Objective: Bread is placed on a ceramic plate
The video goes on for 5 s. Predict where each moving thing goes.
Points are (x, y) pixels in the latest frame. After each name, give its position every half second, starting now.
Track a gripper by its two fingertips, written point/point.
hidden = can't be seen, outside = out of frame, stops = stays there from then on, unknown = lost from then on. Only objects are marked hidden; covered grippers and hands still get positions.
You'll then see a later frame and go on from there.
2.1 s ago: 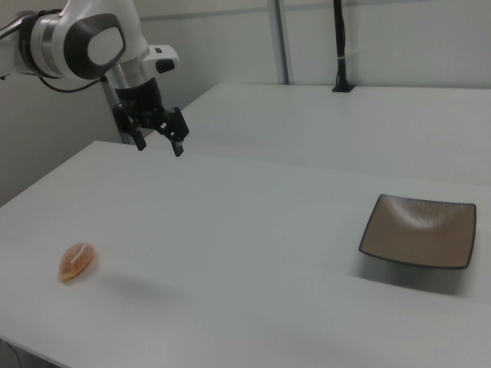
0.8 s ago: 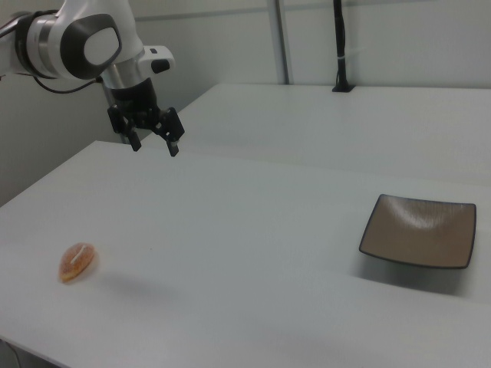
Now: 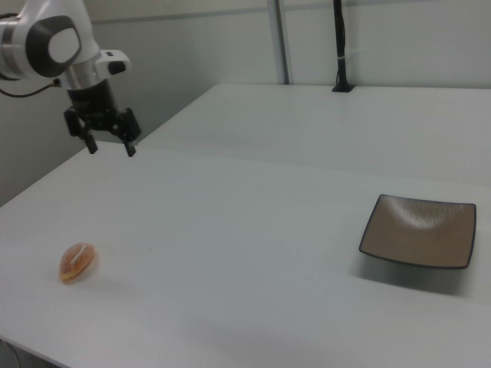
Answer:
oval bread roll: (77, 262) (77, 262) (77, 262) (77, 262) (77, 262) (77, 262) (77, 262) (82, 254) (98, 228) (115, 201) (168, 182)
gripper: (132, 155)/(97, 153) (93, 164)/(57, 162) (77, 202)/(41, 201) (75, 231)/(40, 231) (76, 251)/(43, 250) (84, 261)/(51, 260) (89, 265)/(59, 265) (83, 267)/(70, 267) (83, 257)/(76, 257) (108, 216)/(102, 215) (171, 184)/(164, 183)

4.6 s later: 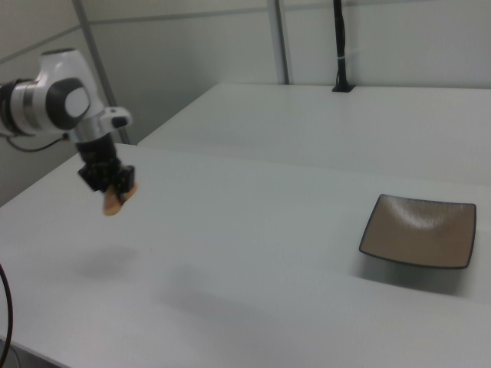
oval bread roll: (119, 195) (182, 179) (244, 177) (306, 180) (354, 193) (397, 209) (416, 221) (415, 231) (419, 231) (422, 232) (423, 232)
gripper: (121, 206)/(114, 206) (186, 181)/(179, 181) (246, 187)/(238, 188) (308, 190)/(300, 191) (372, 191)/(364, 193) (412, 209)/(404, 210) (425, 228)/(415, 230) (434, 231)/(401, 236) (434, 209)/(393, 217) (381, 167)/(341, 168) (276, 144)/(243, 133)

